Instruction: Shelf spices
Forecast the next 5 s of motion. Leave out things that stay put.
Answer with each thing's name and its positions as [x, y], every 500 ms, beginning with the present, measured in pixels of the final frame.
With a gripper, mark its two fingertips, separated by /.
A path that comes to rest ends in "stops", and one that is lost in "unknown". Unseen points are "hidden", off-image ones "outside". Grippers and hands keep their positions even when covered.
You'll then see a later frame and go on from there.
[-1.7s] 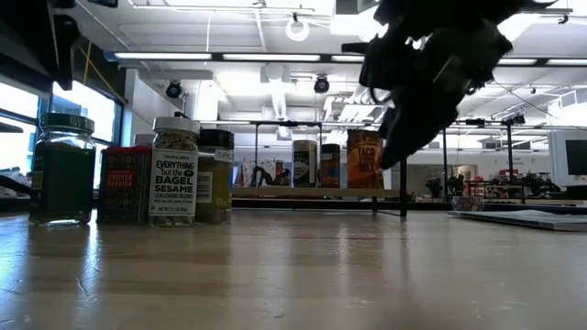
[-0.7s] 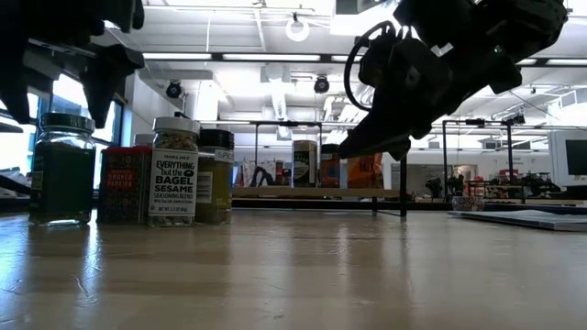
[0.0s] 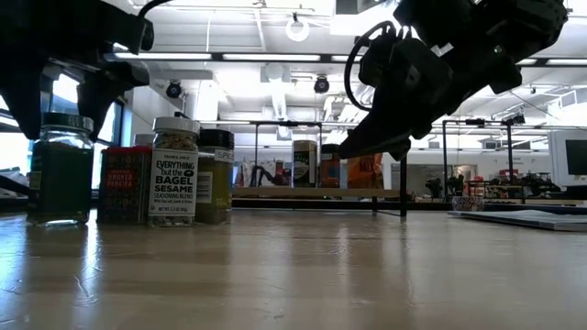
green herb jar with dark lid: [62, 170] [103, 107] [182, 67] [231, 109] hidden hidden hidden hidden hidden hidden hidden
robot's left gripper: [93, 143]/[38, 138] [84, 125]/[51, 114] [195, 37]/[188, 24] [235, 114]/[235, 111] [225, 151]/[226, 151] [222, 153]/[222, 153] [216, 148]/[215, 149] [204, 87]/[205, 85] [165, 59]/[159, 45] [157, 125]/[160, 119] [153, 156]/[165, 153]
robot's right gripper: [338, 153]/[338, 153] [338, 154]/[338, 154] [338, 154]/[338, 154] [338, 154]/[338, 154] [337, 154]/[337, 154] [338, 168]/[338, 168] [338, 171]/[338, 171] [337, 171]/[337, 171] [339, 170]/[339, 170] [335, 164]/[335, 164] [334, 163]/[334, 163]

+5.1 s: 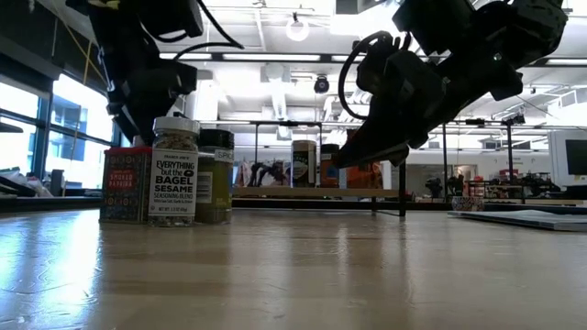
white-lidded seasoning jar: [150, 177] [181, 120] [234, 122] [256, 140] [248, 159] [243, 163] stops
robot's left gripper: [154, 160]/[165, 158] [193, 132]/[196, 129] [242, 96]/[252, 91] [259, 129]/[270, 127] [247, 149]/[260, 148] [244, 151]/[257, 150] [239, 151]/[255, 150] [246, 115]/[260, 112] [235, 53]/[236, 47] [141, 116]/[112, 114] [148, 154]/[119, 153]

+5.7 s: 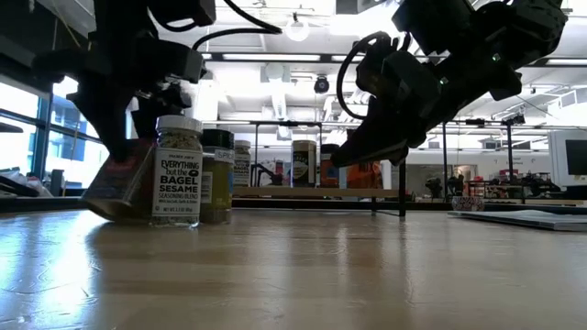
red smoked paprika tin: [126, 181] [114, 182] [105, 183] [100, 182] [95, 181] [142, 171] [189, 162] [217, 156] hidden hidden hidden
robot's left gripper: [153, 163]/[122, 162] [133, 146]/[94, 144] [129, 142]/[87, 139] [127, 164]/[74, 162] [107, 171]/[70, 169] [133, 105]/[114, 105] [220, 128]/[215, 129] [221, 158]/[216, 160] [211, 157]/[205, 158] stops

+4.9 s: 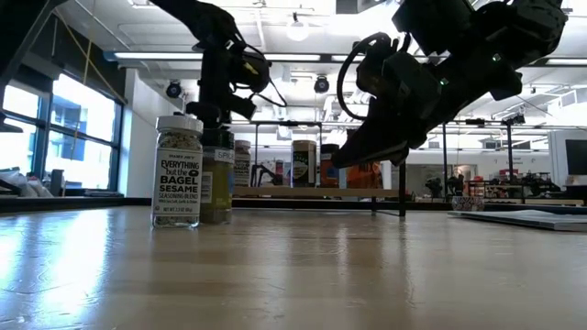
bagel sesame seasoning jar: [177, 172] [177, 172] [177, 172] [177, 172] [177, 172] [182, 136] [189, 91] [234, 66] [275, 115] [280, 157] [275, 163]
robot's left gripper: [212, 157]/[207, 159] [212, 127]/[209, 128] [201, 54]/[204, 45] [176, 82]/[178, 67] [170, 122]/[185, 116] [187, 139]/[209, 131] [195, 118]/[208, 108] outside [289, 91]/[297, 87] [287, 147]/[296, 147] [276, 149]/[288, 150]
robot's right gripper: [333, 163]/[333, 163] [322, 142]/[322, 142] [289, 58]/[288, 65] [287, 74]/[286, 84] [292, 78]/[290, 88] [292, 78]/[290, 88] [293, 81]/[292, 91] [294, 82]/[292, 92] [295, 84]/[293, 94] [297, 90]/[295, 100] [299, 93]/[297, 102]

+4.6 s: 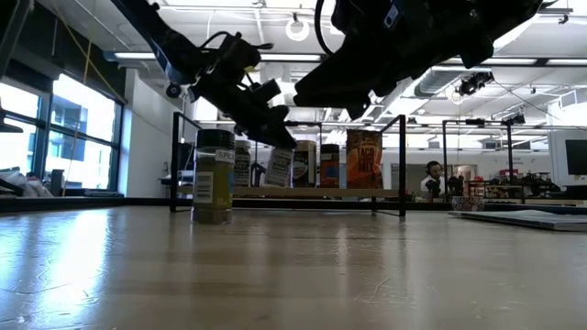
bagel sesame seasoning jar: [280, 163] [274, 162] [277, 162] [276, 162] [275, 162] [275, 162] [275, 162] [274, 162] [271, 163] [266, 163] [260, 164]
robot's left gripper: [286, 147]/[295, 147] [275, 149]/[287, 150] [280, 148]/[291, 149] [277, 148]/[289, 150] [273, 118]/[285, 118] [273, 123]/[276, 123] [279, 125]/[279, 125] [277, 135]/[278, 135] [271, 138]/[271, 138] [262, 140]/[262, 140] [265, 123]/[265, 123]

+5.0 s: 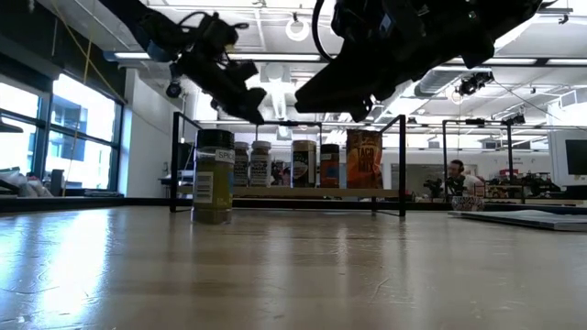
yellow spice jar with black lid: [213, 176] [213, 176] [213, 176] [213, 176] [211, 176] [242, 153] [264, 145] [263, 155] [262, 161] stops
robot's left gripper: [265, 123]/[265, 123] [248, 92]/[248, 92] [201, 74]/[201, 74] [192, 169]/[212, 169] [218, 163]/[244, 164] [243, 142]/[259, 145] [300, 120]/[312, 117] [276, 140]/[288, 137] [267, 140]/[281, 139] [263, 90]/[278, 86] [200, 52]/[211, 46]
robot's right gripper: [297, 98]/[297, 106] [302, 96]/[300, 106] [302, 96]/[300, 105] [302, 96]/[300, 106] [302, 96]/[300, 106] [305, 101]/[303, 110] [374, 30]/[365, 44] [380, 28]/[375, 39] [380, 28]/[375, 39] [379, 29]/[374, 39] [409, 96]/[404, 99]

